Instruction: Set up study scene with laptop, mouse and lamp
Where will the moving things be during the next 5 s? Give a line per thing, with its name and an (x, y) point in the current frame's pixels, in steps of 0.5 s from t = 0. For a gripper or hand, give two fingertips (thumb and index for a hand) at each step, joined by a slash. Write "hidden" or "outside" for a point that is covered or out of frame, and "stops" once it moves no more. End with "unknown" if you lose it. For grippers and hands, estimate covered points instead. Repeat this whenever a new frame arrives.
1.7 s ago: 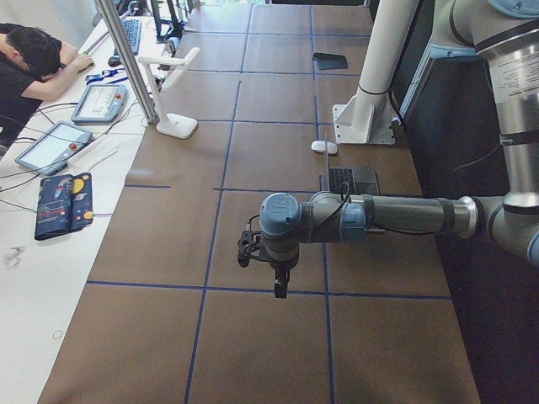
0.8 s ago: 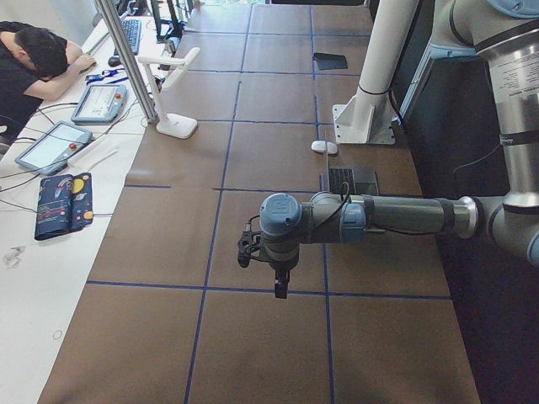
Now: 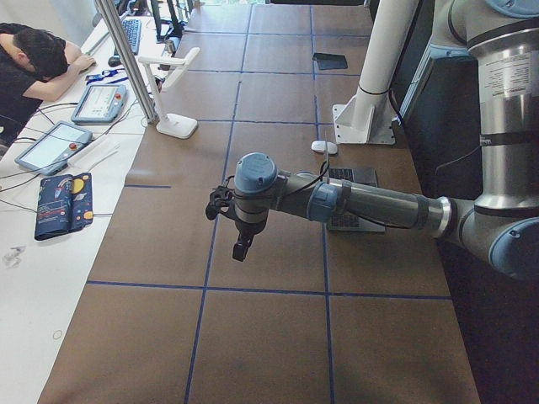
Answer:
grey open laptop: (350, 194) (350, 194) (350, 194) (350, 194) (350, 194) (354, 192) (358, 190) (355, 187) (329, 181) (303, 176) (278, 167)
robot's left gripper: (243, 258)/(255, 231) (242, 211)/(262, 193) (268, 174)/(291, 162) (301, 148)/(325, 139) (311, 156)/(335, 150) (317, 166)/(340, 161) (324, 168)/(335, 165) (324, 162)/(326, 162) (309, 160)/(310, 160) (285, 143)/(286, 143) (250, 124)/(252, 124)

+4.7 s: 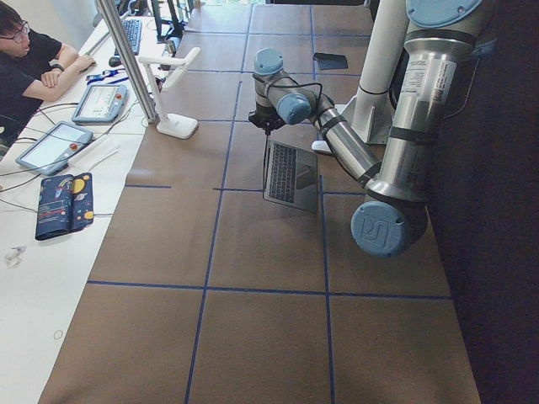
grey open laptop: (290, 173) (266, 160) (243, 147) (225, 137) (219, 138) stops
robot's left gripper: (269, 134)/(270, 135) (237, 114)/(238, 114) (216, 102)/(218, 102) (204, 101)/(205, 101) (200, 102)/(205, 102) (201, 102)/(212, 104) (205, 120)/(228, 120) (202, 153)/(228, 148) (202, 197)/(226, 185) (215, 251)/(233, 229) (242, 282)/(250, 254)
robot's right gripper: (274, 5)/outside (274, 5)/outside (274, 5)/outside (274, 5)/outside (274, 5)/outside (274, 5)/outside (274, 5)/outside (271, 4)/outside (271, 5)/outside (272, 7)/(270, 2) (281, 15)/(282, 9)

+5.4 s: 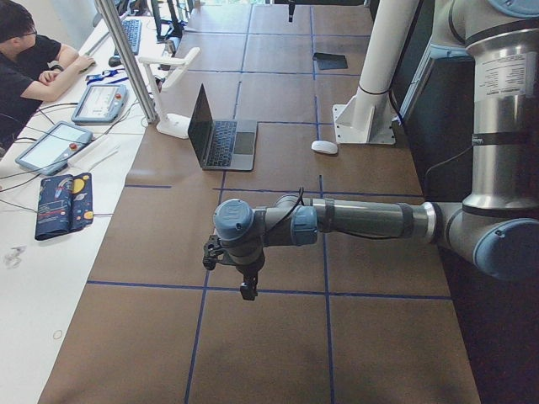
black mouse pad: (330, 61) (330, 61) (330, 61) (330, 61) (330, 61) (327, 62) (321, 65) (316, 67) (297, 75) (267, 88) (242, 99)
robot's right gripper: (293, 24)/(294, 19) (304, 32)/(304, 26) (311, 46)/(311, 40) (320, 57)/(321, 50) (322, 56)/(323, 50) (322, 60)/(322, 56) (322, 58)/(322, 58) (313, 60)/(313, 60) (286, 71)/(286, 71) (254, 83)/(254, 83) (234, 92)/(234, 92)

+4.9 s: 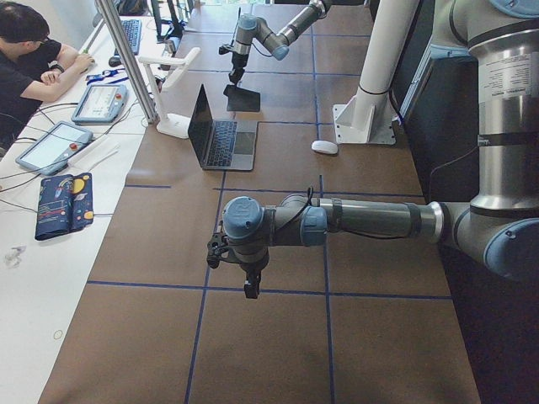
robot's left gripper: (256, 292)/(261, 262) (255, 291)/(260, 261) (246, 283)/(254, 254) (233, 262)/(247, 237) (243, 221)/(256, 199) (267, 183)/(275, 162) (289, 163)/(294, 145) (314, 154)/(318, 137) (327, 154)/(330, 138) stops
robot's right gripper: (236, 91)/(236, 91) (229, 94)/(229, 94) (226, 94)/(231, 91) (228, 82)/(234, 74) (237, 52)/(238, 44) (257, 21)/(254, 14) (282, 9)/(279, 2) stops

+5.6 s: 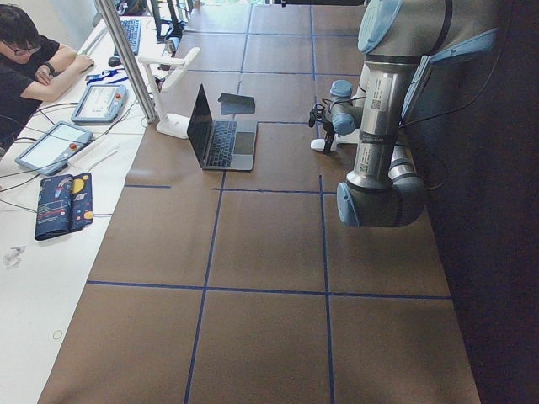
white computer mouse: (323, 145) (310, 133) (294, 117) (275, 104) (254, 93) (245, 91) (243, 96) stops
robot's left gripper: (326, 153)/(329, 143) (320, 147)/(322, 137) (301, 128)/(304, 118) (273, 107)/(275, 98) (251, 97)/(253, 88) (245, 100)/(246, 92) (244, 100)/(245, 88) (246, 93)/(247, 80) (258, 101)/(260, 87) (264, 125)/(270, 110) (258, 151)/(267, 137)

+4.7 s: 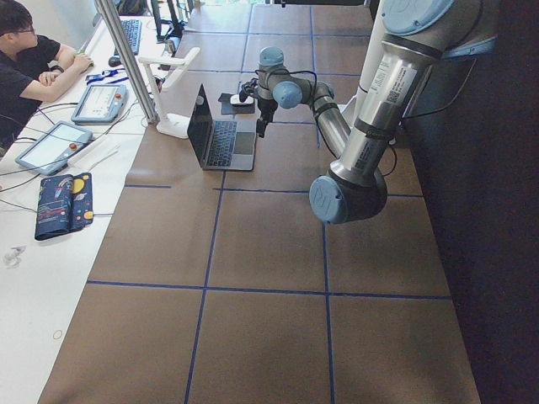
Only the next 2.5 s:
human hand on the left: (40, 78)/(45, 86) (39, 78)/(44, 86) (39, 78)/(44, 86) (41, 78)/(48, 85) (42, 78)/(52, 83) (44, 78)/(56, 82)
robot's left gripper: (262, 137)/(270, 123) (252, 168)/(263, 152) (245, 220)/(258, 199) (252, 276)/(260, 249) (264, 294)/(271, 265) (267, 297)/(274, 268)

